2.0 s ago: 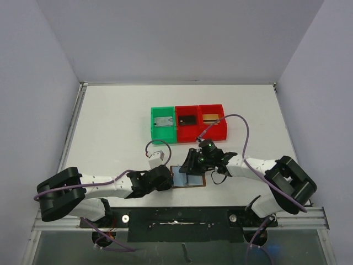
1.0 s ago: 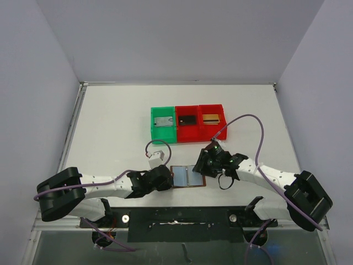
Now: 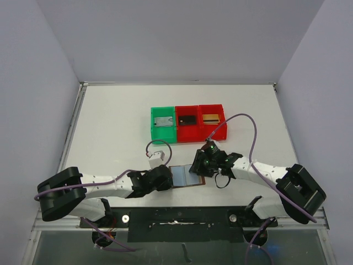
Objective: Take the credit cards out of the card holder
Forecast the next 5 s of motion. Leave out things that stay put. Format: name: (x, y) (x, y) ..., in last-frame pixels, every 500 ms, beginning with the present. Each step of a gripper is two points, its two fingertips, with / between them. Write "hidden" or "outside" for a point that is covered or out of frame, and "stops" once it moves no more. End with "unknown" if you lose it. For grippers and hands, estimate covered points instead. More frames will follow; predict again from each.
robot's left gripper: (173, 183)/(173, 183) (174, 183)/(174, 183) (174, 183)/(174, 183) (174, 183)/(174, 183) (174, 183)/(174, 183) (174, 183)/(174, 183) (173, 182)/(173, 182) (168, 182)/(172, 182) (181, 177)/(186, 176) (185, 175)/(189, 174) (186, 180)/(188, 179)
robot's right gripper: (189, 171)/(195, 173) (184, 170)/(189, 172) (193, 172)/(199, 174) (192, 174)/(199, 176) (184, 173)/(190, 175) (175, 170)/(181, 172) (171, 170)/(176, 172) (185, 166)/(189, 168) (195, 170)/(198, 172) (196, 173)/(199, 174) (195, 175)/(197, 176)

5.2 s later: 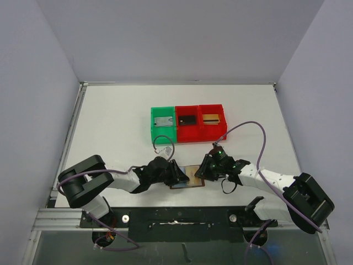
gold credit card: (193, 176) (193, 176) (191, 176) (190, 176) (189, 176) (188, 176) (188, 176) (187, 175) stops
robot's left gripper: (187, 180)/(189, 179) (187, 180)/(187, 180) (185, 180)/(185, 180) (183, 180)/(183, 180) (183, 180)/(183, 180) (185, 179)/(187, 178) (185, 179)/(185, 179) (181, 178)/(181, 178) (181, 178)/(181, 178) (182, 177)/(184, 176) (184, 177)/(184, 177)
robot's right gripper: (195, 175)/(197, 176) (195, 175)/(197, 176) (194, 175)/(196, 176) (195, 175)/(197, 176) (191, 172)/(194, 173) (191, 172)/(193, 173) (191, 172)/(193, 173) (191, 173)/(193, 173) (188, 172)/(190, 173) stops

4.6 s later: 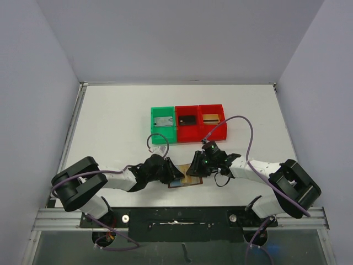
gold credit card: (185, 174) (185, 174) (180, 172) (178, 167) (180, 163) (189, 159) (193, 160) (193, 159) (194, 159) (196, 158) (215, 133)
robot's left gripper: (182, 177)/(184, 176) (184, 176)/(184, 176) (179, 174)/(179, 174) (177, 169)/(177, 169) (179, 165)/(179, 165) (188, 162)/(188, 162) (192, 162)/(192, 162) (191, 162)/(191, 162) (192, 162)/(192, 162) (192, 163)/(193, 163) (169, 156)/(175, 154)
robot's right gripper: (187, 174)/(189, 175) (187, 174)/(189, 174) (190, 173)/(192, 174) (193, 157)/(201, 160) (204, 152)/(214, 156) (199, 152)/(204, 153) (197, 156)/(198, 155) (197, 159)/(197, 159) (197, 160)/(197, 160) (198, 160)/(198, 160) (214, 134)/(214, 134)

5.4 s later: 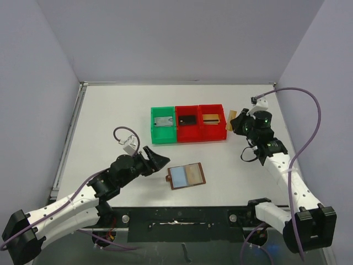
gold credit card: (232, 120) (213, 112) (210, 117) (211, 118) (211, 119) (211, 119) hidden (211, 119) stops
robot's left gripper: (161, 162)/(169, 159) (156, 165)/(166, 162) (152, 165)/(163, 162) (151, 164)/(161, 161) (150, 164)/(161, 161) (150, 162)/(161, 160) (151, 163)/(162, 161) (162, 163)/(172, 162) (176, 172)/(185, 172) (175, 176)/(184, 175) (166, 180)/(174, 179)
robot's right gripper: (232, 121)/(232, 121) (216, 114)/(216, 114) (215, 119)/(215, 119) (213, 118)/(213, 118) (211, 114)/(211, 114) (211, 117)/(211, 113) (212, 120)/(212, 114) (214, 110)/(221, 100) (215, 134)/(226, 136) (196, 162)/(203, 165) (191, 168)/(197, 169)

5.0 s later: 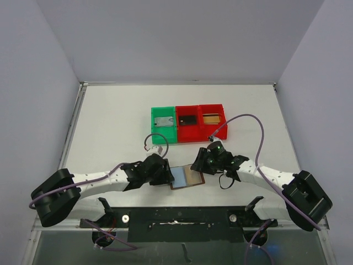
robot's right gripper: (191, 168)/(197, 169) (191, 171)/(195, 172) (190, 171)/(193, 172) (192, 170)/(197, 171) (190, 173)/(194, 173) (192, 172)/(198, 172) (192, 174)/(195, 174) (194, 173)/(195, 173) (189, 172)/(193, 172) (185, 169)/(187, 169) (177, 170)/(180, 170)

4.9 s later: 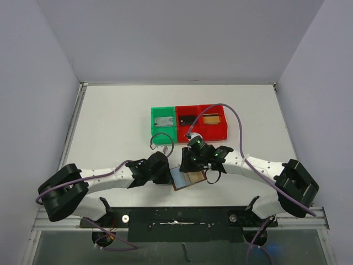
robot's left gripper: (172, 180)/(173, 180) (171, 175)/(173, 175) (172, 176)/(179, 176) (173, 180)/(179, 179) (174, 179)/(178, 179) (174, 179)/(178, 178) (175, 179)/(178, 178) (175, 179)/(177, 179) (174, 180)/(176, 180) (170, 178)/(175, 178) (165, 177)/(174, 177)
robot's right gripper: (180, 170)/(183, 170) (183, 164)/(189, 164) (189, 167)/(195, 168) (184, 171)/(189, 172) (182, 173)/(186, 174) stops

